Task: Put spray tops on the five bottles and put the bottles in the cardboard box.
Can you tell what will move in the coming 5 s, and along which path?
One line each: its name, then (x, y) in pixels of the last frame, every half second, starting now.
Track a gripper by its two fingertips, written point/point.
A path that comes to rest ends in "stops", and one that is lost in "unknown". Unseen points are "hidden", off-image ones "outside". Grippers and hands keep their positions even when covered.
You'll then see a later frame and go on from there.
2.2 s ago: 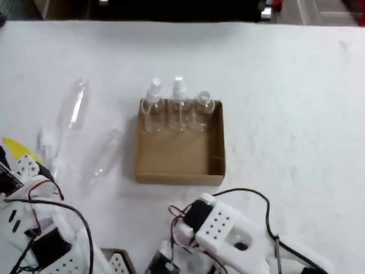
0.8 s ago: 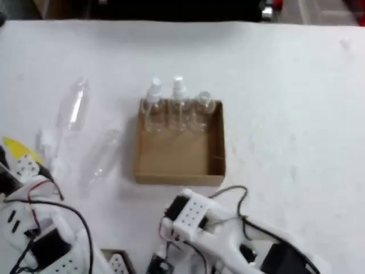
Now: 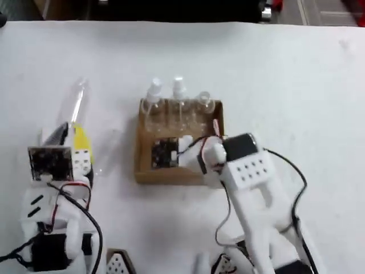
left gripper: (67, 122)/(75, 123) (121, 143)/(129, 144) (160, 177)/(167, 183) (180, 200)/(181, 206) (186, 218)/(185, 226) (186, 232)/(184, 240) (186, 242)/(183, 251) (185, 249)/(183, 259) (185, 255)/(183, 266) (190, 259)/(189, 272) (201, 259)/(199, 272)
right gripper: (206, 166)/(210, 162) (259, 140)/(265, 139) (278, 140)/(283, 141) (290, 140)/(295, 142) (295, 137)/(300, 140) (297, 136)/(302, 139) (298, 135)/(302, 139) (299, 135)/(303, 139) (300, 135)/(305, 138) stops

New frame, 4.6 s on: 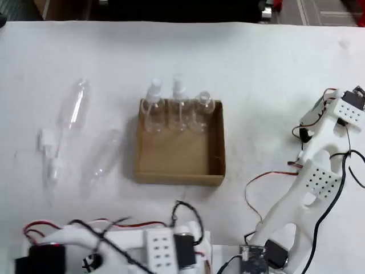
left gripper: (193, 259)/(191, 272) (202, 259)/(201, 272) (204, 258)/(202, 272) (209, 257)/(206, 272) (213, 252)/(210, 267) (208, 247)/(207, 261) (200, 248)/(197, 263) outside outside outside outside
right gripper: (302, 135)/(307, 139) (303, 135)/(307, 139) (303, 135)/(307, 139) (303, 135)/(308, 139) (303, 135)/(308, 138) (303, 135)/(307, 138) (313, 137)/(318, 141) (340, 144)/(344, 148) outside outside outside

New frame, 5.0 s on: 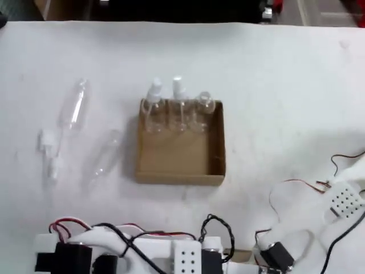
left gripper: outside outside (197, 256)/(196, 271) (199, 228)/(203, 243) (205, 213)/(214, 227) (215, 230)/(227, 245) (207, 230)/(220, 244) (205, 232)/(215, 243) (217, 220)/(224, 227) (240, 195)/(247, 203) (274, 149)/(282, 159)

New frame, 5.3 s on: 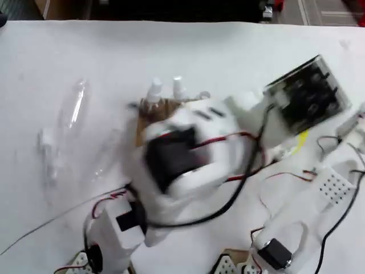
white spray top with tube: hidden (290, 90) (122, 91) (41, 132) (76, 138) (107, 113) (116, 102) (129, 95) (142, 87) (150, 69) (194, 48)
left gripper: (301, 117)/(309, 130) (302, 71)/(310, 94) (116, 70)/(141, 90) (22, 118)/(51, 135) (56, 124)/(80, 138) (89, 96)/(113, 109) (97, 85)/(121, 97) (110, 76)/(133, 88) (123, 68)/(144, 78) (133, 51)/(153, 58) (188, 36)/(205, 41)
right gripper: (340, 140)/(344, 143) (324, 119)/(329, 122) (331, 105)/(336, 108) (325, 115)/(331, 117) (306, 124)/(312, 124) (288, 129)/(293, 129) (280, 133)/(284, 133) (277, 133)/(281, 132) (274, 132)/(278, 132) (274, 132)/(277, 132) (270, 133)/(274, 133)

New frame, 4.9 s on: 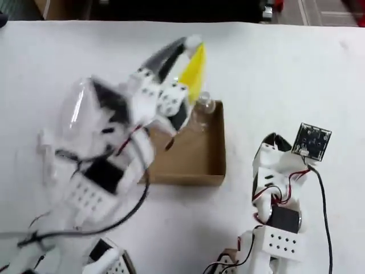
white spray top with tube: (193, 49) (201, 45) (203, 46) (204, 51) (204, 58) (205, 64) (206, 68) (207, 71) (208, 79) hidden hidden
left gripper: (186, 37)/(204, 42) (196, 31)/(212, 36) (198, 32)/(214, 38) (200, 36)/(214, 43) (200, 44)/(214, 50) (202, 49)/(215, 56) (203, 52)/(217, 59) (204, 55)/(218, 62) (206, 62)/(221, 69) (208, 61)/(224, 68) (197, 60)/(216, 68)
right gripper: (272, 133)/(275, 133) (263, 131)/(266, 131) stops

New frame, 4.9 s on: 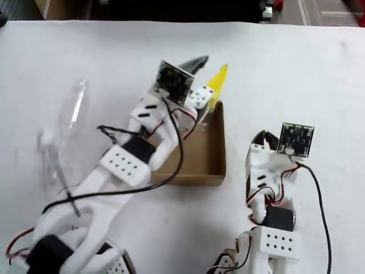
left gripper: (209, 55)/(227, 64) (151, 81)/(171, 85) (94, 106)/(116, 105) (64, 122)/(80, 120) (71, 124)/(77, 124) (71, 123)/(76, 123) stops
right gripper: (263, 131)/(266, 131) (262, 131)/(266, 131) (262, 132)/(265, 132) (259, 131)/(262, 131) (230, 128)/(234, 127) (191, 124)/(196, 122) (195, 114)/(203, 110) (199, 106)/(211, 102) (197, 100)/(212, 97) (196, 94)/(212, 92) (194, 92)/(212, 90)

